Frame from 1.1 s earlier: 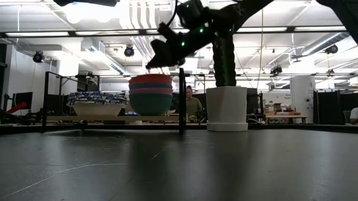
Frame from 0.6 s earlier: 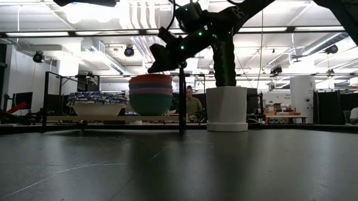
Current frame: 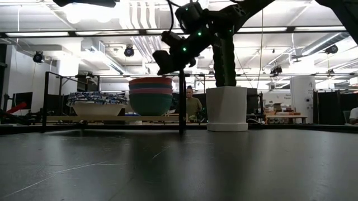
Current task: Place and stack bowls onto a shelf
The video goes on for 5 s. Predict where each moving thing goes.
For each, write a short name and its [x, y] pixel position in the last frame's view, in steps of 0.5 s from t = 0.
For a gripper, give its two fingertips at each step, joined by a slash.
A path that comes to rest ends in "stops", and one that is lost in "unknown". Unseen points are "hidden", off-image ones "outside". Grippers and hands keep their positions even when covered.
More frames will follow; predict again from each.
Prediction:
left gripper: outside outside [158, 16]/[156, 18] [171, 55]/[169, 57] [171, 76]/[168, 78] [159, 60]/[157, 61] [125, 28]/[124, 30] [108, 32]/[106, 34] [95, 45]/[93, 47] [93, 49]/[92, 51] [94, 51]/[93, 54]
right gripper: [157, 73]/[159, 75] [175, 46]/[177, 48] [194, 18]/[195, 22] [215, 21]/[217, 25] [217, 30]/[219, 33] [223, 33]/[225, 37] [248, 28]/[250, 32] [268, 27]/[269, 30] [286, 26]/[287, 29] [288, 35]/[289, 39] [290, 37]/[291, 41]

